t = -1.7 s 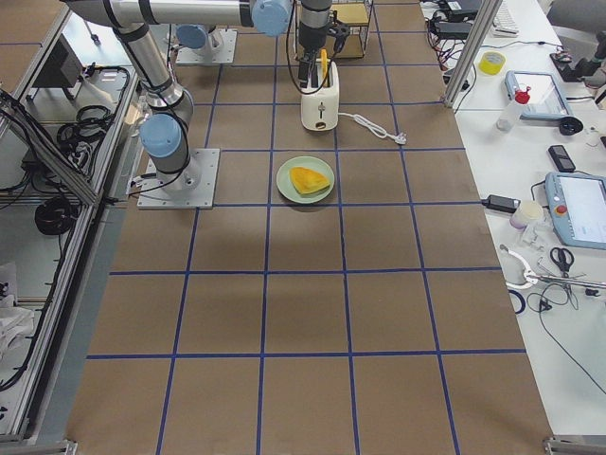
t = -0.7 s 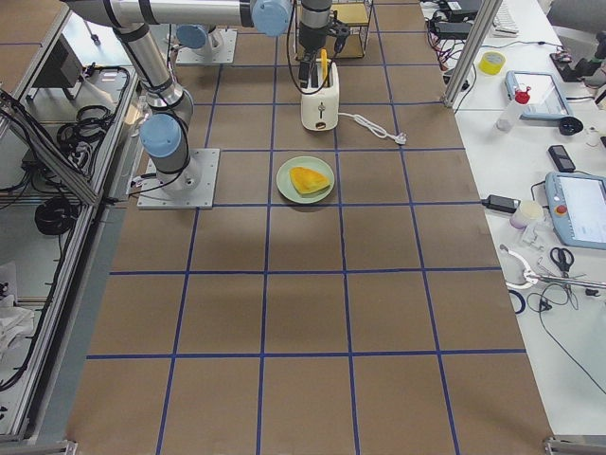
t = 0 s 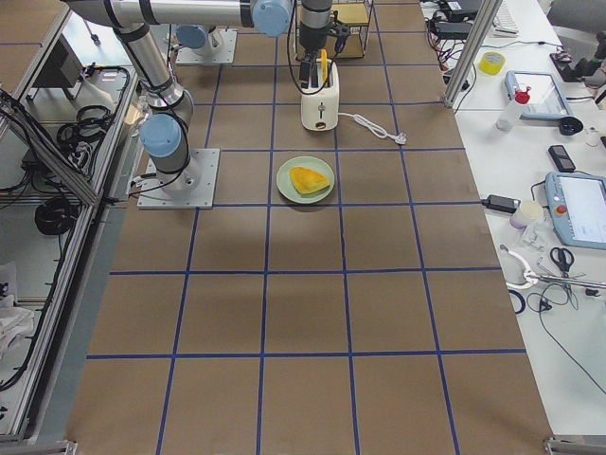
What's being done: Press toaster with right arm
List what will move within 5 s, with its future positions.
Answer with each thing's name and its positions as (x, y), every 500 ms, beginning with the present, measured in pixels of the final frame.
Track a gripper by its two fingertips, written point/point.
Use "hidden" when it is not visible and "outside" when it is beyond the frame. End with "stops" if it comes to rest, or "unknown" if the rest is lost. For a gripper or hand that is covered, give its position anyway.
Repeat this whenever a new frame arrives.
robot's right gripper: (312, 71)/(305, 88) (312, 71)/(305, 88) (311, 71)/(304, 89) (312, 71)/(305, 89) (312, 72)/(306, 89) (311, 78)/(307, 88) (310, 84)/(310, 84) (315, 86)/(315, 86) (323, 96)/(322, 96) (326, 101)/(326, 102) (325, 103)/(325, 103)

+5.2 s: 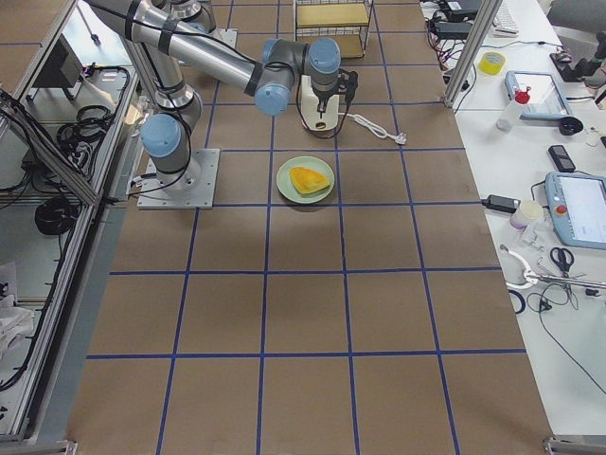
robot's right gripper: (324, 104)/(324, 104) (322, 107)/(322, 108) (321, 106)/(321, 106) (320, 108)/(320, 108) (321, 110)/(321, 110) (321, 111)/(321, 111) (321, 113)/(321, 113) stops

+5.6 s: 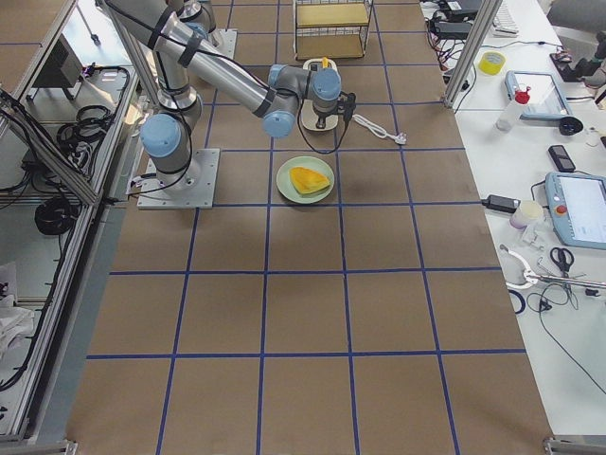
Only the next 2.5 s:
robot's right gripper: (323, 118)/(323, 118) (326, 118)/(323, 126) (322, 105)/(314, 126) (319, 91)/(310, 112) (314, 80)/(307, 99) (311, 73)/(304, 92)

